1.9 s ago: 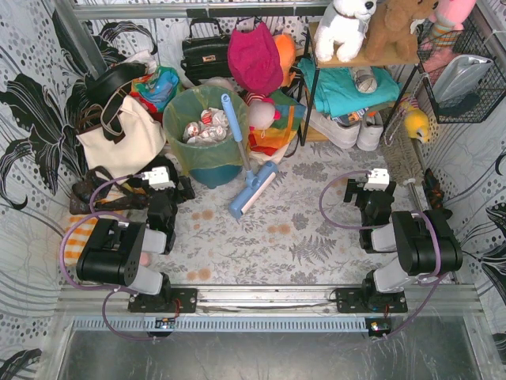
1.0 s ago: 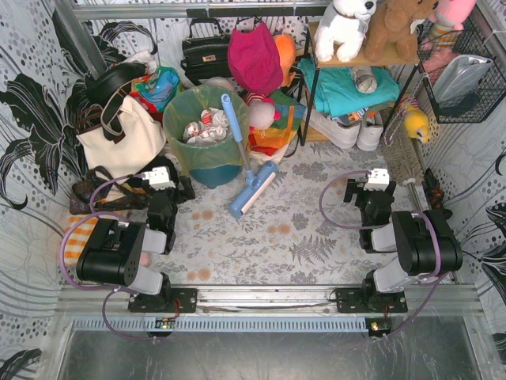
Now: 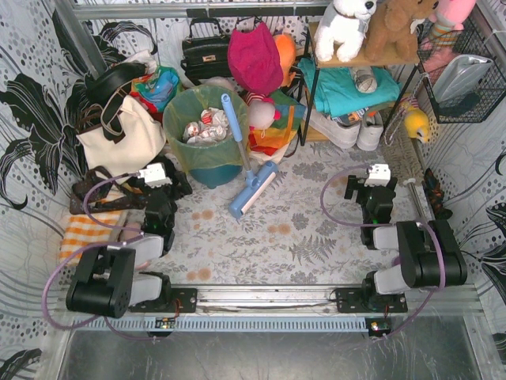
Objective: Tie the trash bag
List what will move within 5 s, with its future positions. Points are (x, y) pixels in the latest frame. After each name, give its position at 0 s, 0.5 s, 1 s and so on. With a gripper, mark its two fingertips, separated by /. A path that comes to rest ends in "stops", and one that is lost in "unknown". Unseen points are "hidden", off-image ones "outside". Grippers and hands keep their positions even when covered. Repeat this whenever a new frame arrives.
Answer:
blue sponge mop: (248, 166) (248, 166) (248, 166) (248, 166) (248, 166) (249, 165) (249, 162) (252, 159) (311, 144) (362, 130) (364, 127)
robot's left gripper: (158, 177)/(184, 172) (143, 155)/(170, 143) (145, 159)/(174, 150) (135, 164)/(166, 155) stops
robot's right gripper: (352, 180)/(379, 181) (339, 163)/(365, 159) (295, 164)/(312, 149) (258, 152)/(271, 136) (239, 126)/(252, 110) (224, 119)/(234, 107) (225, 117)/(228, 113) (256, 106)/(260, 102) (346, 85)/(352, 83) (374, 82)/(380, 81) (373, 77)/(392, 73)

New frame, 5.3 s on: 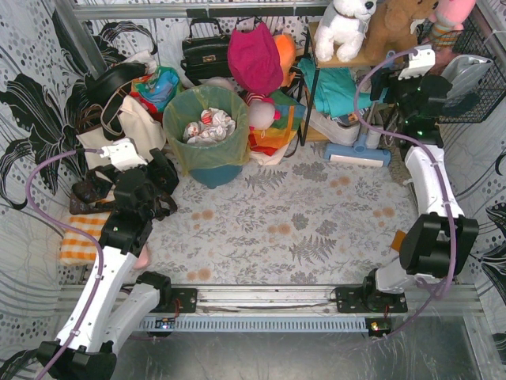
teal trash bin: (207, 137) (207, 137) (207, 137) (207, 137) (207, 137) (207, 138) (210, 141) (222, 147) (257, 167) (271, 200) (266, 210)
yellow trash bag with crumpled paper: (206, 129) (206, 129) (206, 129) (206, 129) (206, 129) (207, 130) (209, 133) (221, 139) (257, 162) (271, 196) (266, 206)
robot's left gripper: (135, 167)/(166, 158) (138, 167)/(169, 158) (146, 149)/(174, 135) (155, 148)/(177, 135) (155, 133)/(170, 124) (158, 133)/(169, 127) (164, 131)/(165, 130) (179, 136)/(181, 136) (219, 162)/(221, 162) (229, 192)/(231, 192) (218, 205)/(230, 205)
robot's right gripper: (376, 74)/(401, 70) (377, 72)/(400, 76) (293, 96)/(309, 99) (253, 86)/(266, 88) (238, 102)/(247, 103) (237, 107)/(242, 108) (239, 105)/(241, 105) (254, 119)/(255, 119) (300, 155)/(301, 156) (312, 193)/(313, 193) (299, 192)/(307, 194)

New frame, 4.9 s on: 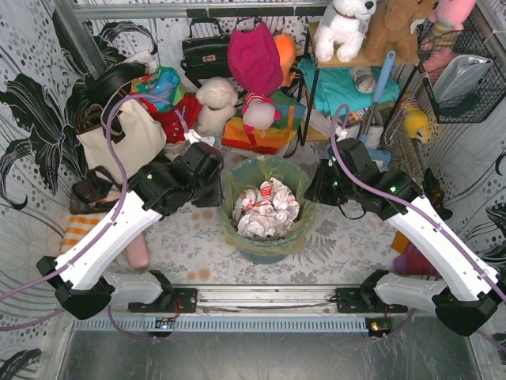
robot's left gripper: (221, 202)/(225, 202) (212, 199)/(231, 198) (180, 201)/(199, 193) (193, 231)/(210, 221) (214, 244)/(228, 236) (221, 251)/(235, 244) (217, 250)/(230, 245) (219, 238)/(224, 236) stops
robot's right gripper: (304, 196)/(308, 196) (295, 179)/(313, 183) (314, 171)/(339, 175) (324, 198)/(344, 205) (322, 199)/(339, 206) (321, 200)/(338, 207) (320, 201)/(336, 208) (318, 213)/(333, 219) (304, 226)/(314, 232) (299, 233)/(307, 237) (304, 239)/(309, 242)

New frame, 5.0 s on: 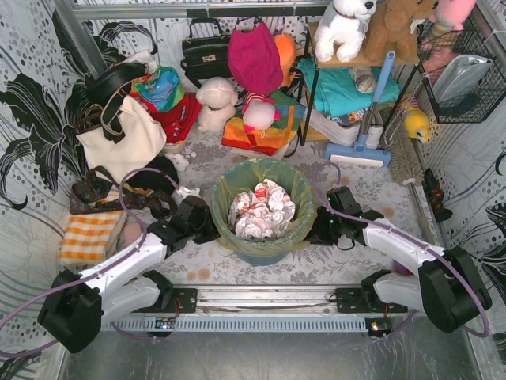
yellow trash bag with crumpled paper: (263, 208) (265, 208) (264, 208) (264, 208) (264, 208) (263, 208) (262, 207) (261, 201) stops
robot's left gripper: (221, 235)/(221, 235) (217, 235)/(217, 235) (216, 236)/(216, 236) (215, 237)/(215, 237) (213, 234)/(213, 234) (214, 225)/(214, 225) (214, 212)/(214, 212) (212, 201)/(212, 201) (215, 189)/(215, 189) (232, 168)/(232, 168) (229, 182)/(229, 182)
robot's right gripper: (305, 239)/(309, 241) (314, 234)/(317, 236) (310, 227)/(319, 231) (305, 226)/(308, 227) (316, 225)/(316, 225) (315, 212)/(315, 212) (311, 197)/(311, 197) (312, 183)/(312, 183) (307, 172)/(307, 172) (297, 153)/(297, 153) (313, 187)/(318, 189)

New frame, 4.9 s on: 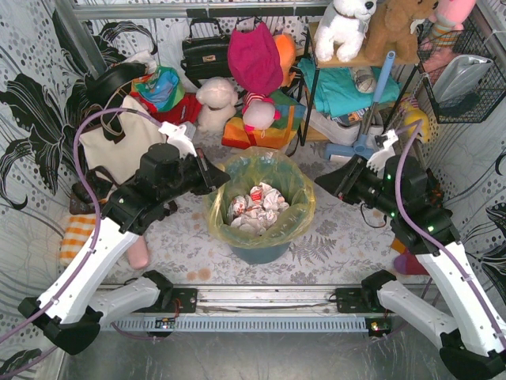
teal trash bin: (259, 210) (259, 210) (259, 210) (259, 210) (260, 209) (254, 201) (249, 191) (255, 185) (255, 196) (256, 199) (259, 215)
yellow trash bag with crumpled paper: (259, 198) (261, 199) (262, 199) (263, 199) (263, 196) (254, 186) (253, 178) (258, 175) (255, 181) (254, 186) (255, 207)
robot's left gripper: (230, 178)/(230, 178) (228, 186)/(228, 186) (228, 186)/(228, 186) (228, 186)/(228, 186) (224, 184)/(224, 184) (246, 161)/(246, 161) (264, 149)/(264, 149) (260, 141)/(260, 141) (261, 147)/(261, 147) (254, 187)/(254, 187) (253, 205)/(253, 205)
robot's right gripper: (315, 179)/(319, 181) (311, 195)/(312, 196) (319, 201)/(323, 203) (311, 204)/(314, 205) (313, 182)/(313, 182) (277, 151)/(277, 151) (252, 144)/(252, 144) (262, 125)/(262, 125) (273, 144)/(273, 144) (271, 174)/(271, 174) (271, 181)/(271, 181)

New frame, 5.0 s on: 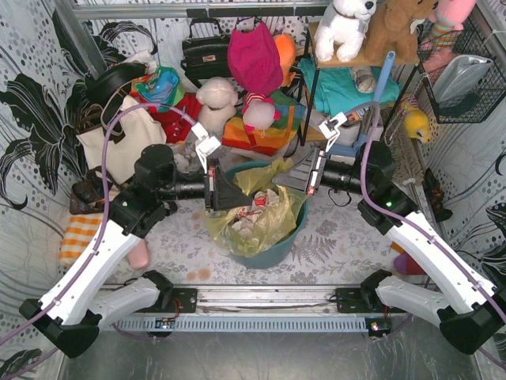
yellow trash bag with crumpled paper: (255, 207) (258, 205) (259, 200) (260, 194) (258, 197) (256, 201) (255, 203) (256, 203) (258, 194) (257, 182) (257, 187)
robot's left gripper: (253, 203)/(253, 203) (252, 157)/(252, 157) (257, 139)/(257, 139) (259, 118)/(259, 118) (233, 166)/(233, 168) (248, 152)/(250, 157) (250, 155)/(254, 176) (252, 163)/(255, 183) (265, 123)/(265, 144) (229, 83)/(240, 101) (241, 121)/(253, 133)
robot's right gripper: (272, 179)/(272, 179) (277, 146)/(277, 146) (286, 139)/(286, 139) (278, 115)/(278, 115) (276, 148)/(276, 147) (267, 142)/(267, 141) (263, 151)/(261, 146) (259, 163)/(258, 160) (264, 113)/(264, 111) (278, 75)/(279, 74) (261, 124)/(263, 123)

